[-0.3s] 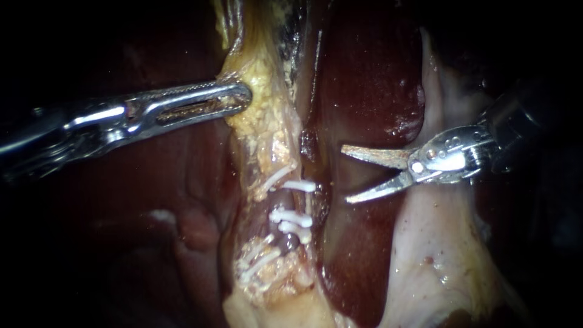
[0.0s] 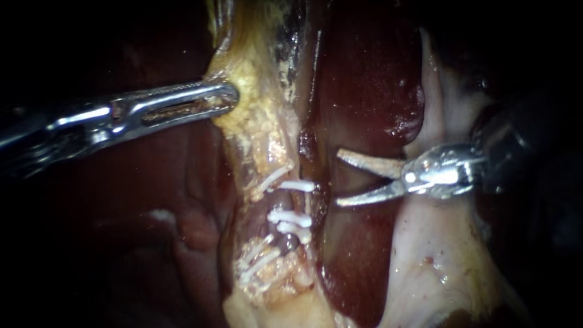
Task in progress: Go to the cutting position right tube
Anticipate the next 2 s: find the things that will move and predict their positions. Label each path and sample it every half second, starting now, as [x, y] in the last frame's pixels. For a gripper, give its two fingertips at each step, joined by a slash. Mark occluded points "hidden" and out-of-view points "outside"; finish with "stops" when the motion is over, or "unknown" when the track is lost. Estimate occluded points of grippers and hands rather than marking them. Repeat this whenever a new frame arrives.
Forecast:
yellowish gallbladder with clipped tubes: [258, 112] [242, 108] [233, 106] stops
left gripper: [237, 89]/[236, 99] [198, 88]/[198, 99] [175, 87]/[175, 98] stops
right gripper: [337, 153]/[337, 202] [310, 179]/[307, 219] [285, 194]/[278, 226] [270, 195]/[258, 223] [266, 199]/[252, 227]

